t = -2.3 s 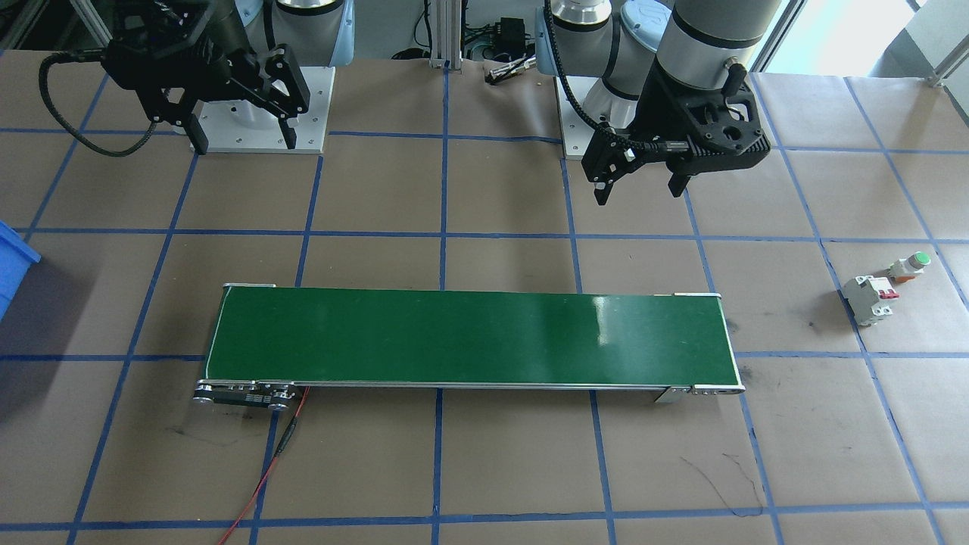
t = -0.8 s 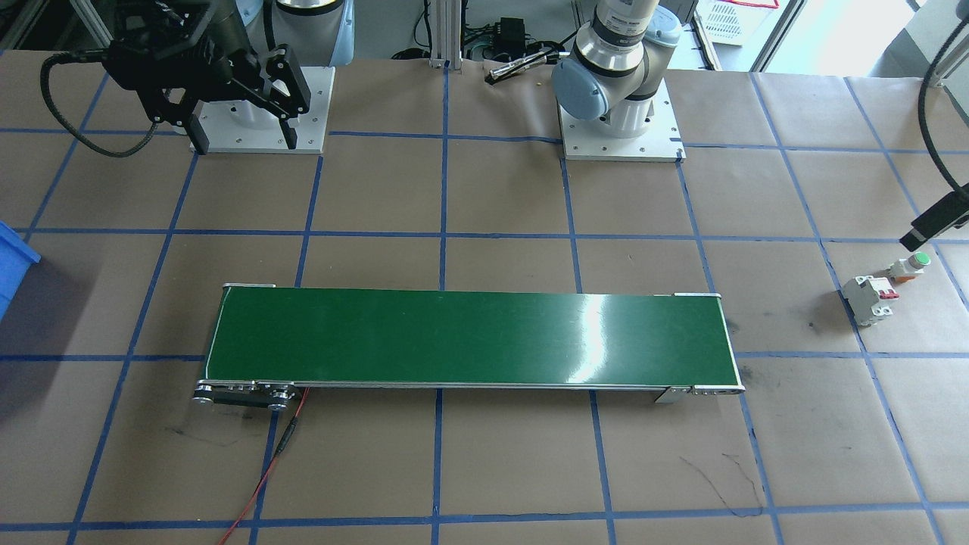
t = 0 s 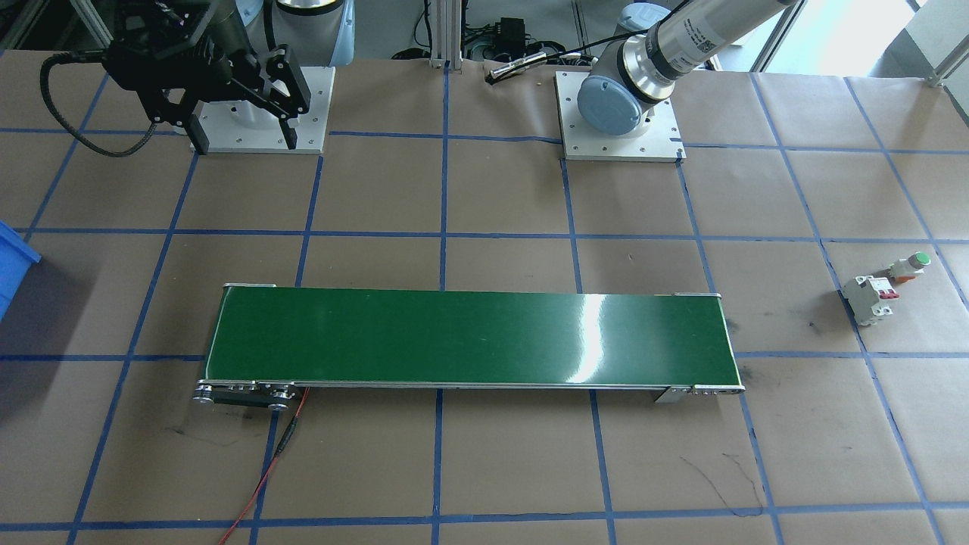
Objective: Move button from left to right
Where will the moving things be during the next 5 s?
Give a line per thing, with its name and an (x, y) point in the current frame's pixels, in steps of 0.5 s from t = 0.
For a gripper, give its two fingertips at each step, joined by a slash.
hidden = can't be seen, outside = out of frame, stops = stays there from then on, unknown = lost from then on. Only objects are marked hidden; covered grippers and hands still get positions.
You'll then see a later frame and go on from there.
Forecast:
white push button with green cap: (907, 268) (907, 268) (907, 268) (907, 268) (914, 262) (926, 251) (905, 256) (839, 281) (749, 314) (709, 326) (688, 330)
right gripper: outside (938, 268)/(967, 274) (919, 267)/(942, 274) (899, 267)/(918, 274) (900, 261)/(916, 268) (913, 251)/(928, 257) (893, 257)/(908, 263) (828, 285)/(842, 292) (741, 318)/(754, 328) (702, 328)/(714, 340) (682, 330)/(692, 343)

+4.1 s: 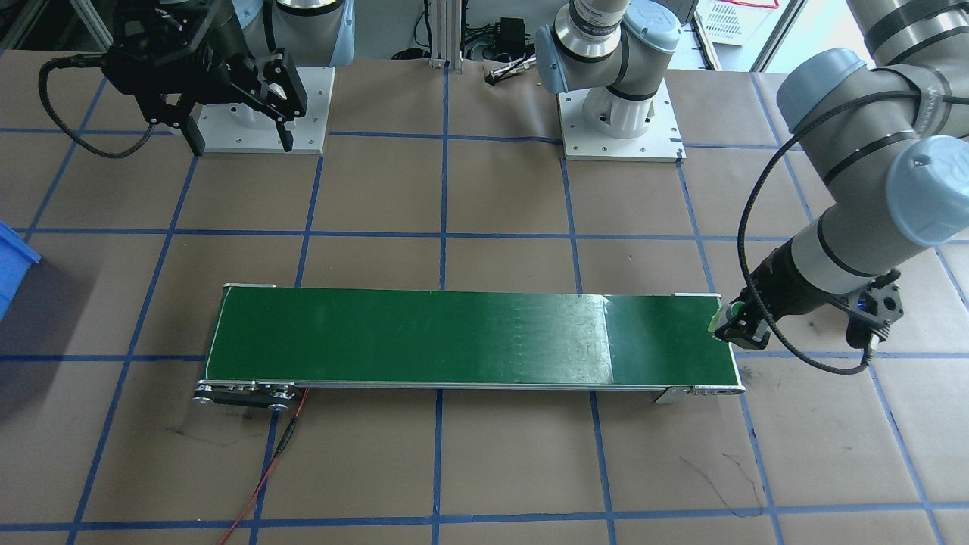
white push button with green cap: (725, 322) (704, 327) (683, 331) (660, 334) (619, 333) (578, 331) (536, 330) (489, 329) (441, 328) (393, 327) (335, 329)
left gripper: (198, 153)/(288, 148) (198, 153)/(288, 148) (198, 153)/(288, 148) (199, 155)/(288, 151) (207, 182)/(294, 178) (216, 209)/(301, 205) (227, 240)/(308, 235) (248, 283)/(323, 280) (269, 304)/(341, 301) (287, 317)/(358, 314) (262, 325)/(316, 320)
right gripper: (718, 327)/(731, 338) (697, 329)/(709, 341) (677, 330)/(687, 344) (658, 332)/(668, 346) (655, 334)/(683, 342) (652, 337)/(699, 337) (649, 325)/(713, 320) (646, 251)/(719, 247) (640, 205)/(718, 200) (634, 171)/(715, 163) (636, 169)/(717, 161)

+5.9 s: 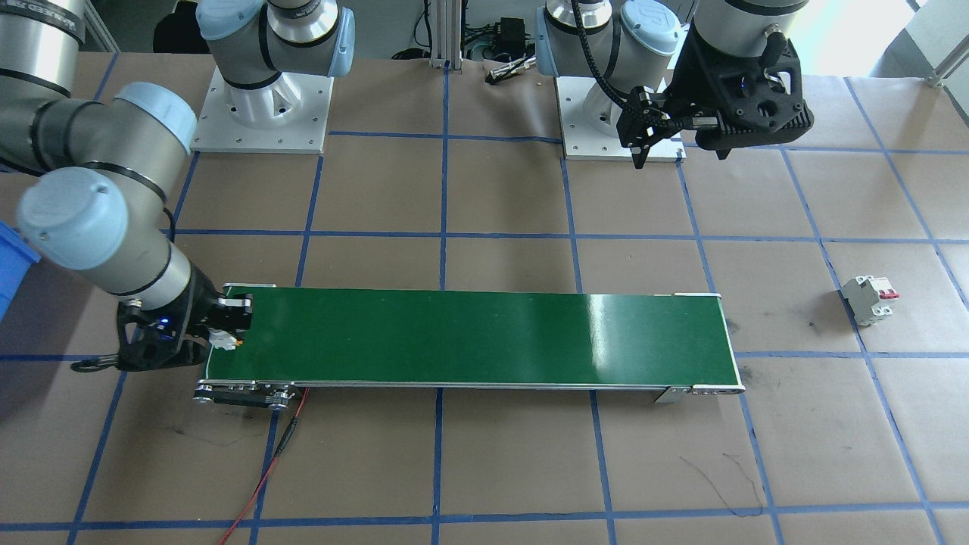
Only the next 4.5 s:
left gripper: (216, 341)/(238, 332) outside outside outside outside outside outside outside outside (195, 186)/(288, 167)

